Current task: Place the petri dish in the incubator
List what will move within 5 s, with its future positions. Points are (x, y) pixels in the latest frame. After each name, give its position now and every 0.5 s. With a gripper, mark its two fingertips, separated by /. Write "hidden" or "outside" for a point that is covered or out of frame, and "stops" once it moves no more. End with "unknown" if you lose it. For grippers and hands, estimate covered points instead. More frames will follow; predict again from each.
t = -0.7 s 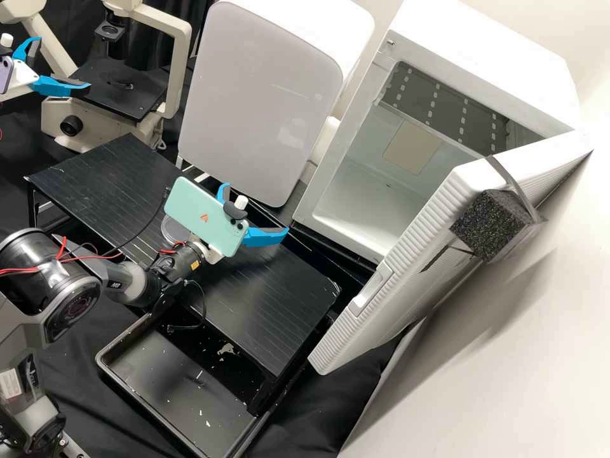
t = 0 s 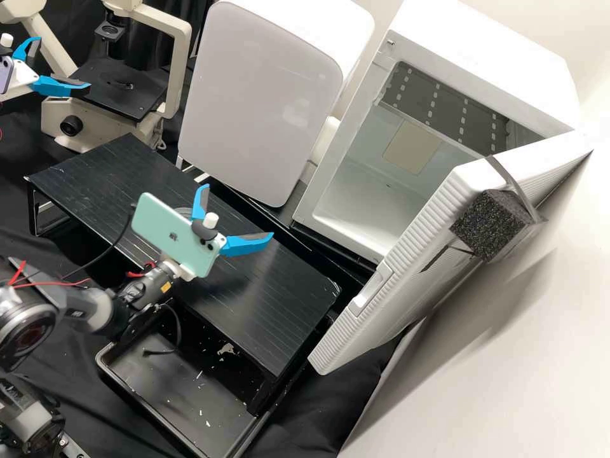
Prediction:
clear petri dish: hidden hidden (186, 229) (186, 229) (190, 231) (200, 234) (210, 238) (261, 252) (334, 237) (366, 224) (376, 218)
right gripper: (208, 184)/(274, 233) (181, 194)/(251, 238) (155, 204)/(228, 244) (152, 204)/(224, 242) (160, 205)/(227, 241) (176, 209)/(236, 244) (191, 213)/(244, 248) (247, 225)/(291, 266) (322, 208)/(362, 253) (355, 197)/(392, 240) (365, 194)/(401, 234)

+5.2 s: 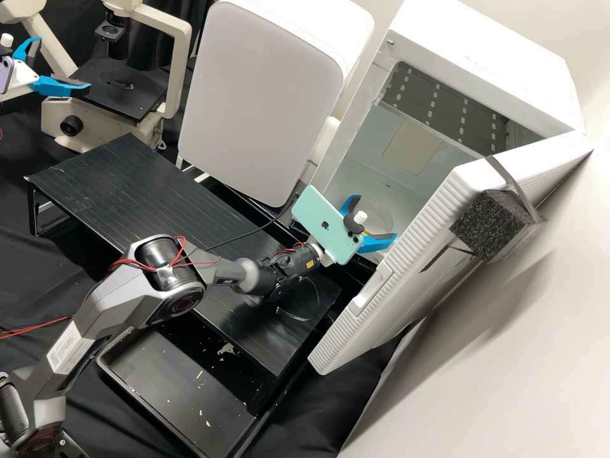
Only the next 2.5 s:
right gripper: (360, 196)/(396, 235) (363, 193)/(399, 232) (359, 191)/(402, 238) (343, 193)/(396, 245) (308, 206)/(364, 269) (284, 216)/(341, 286)

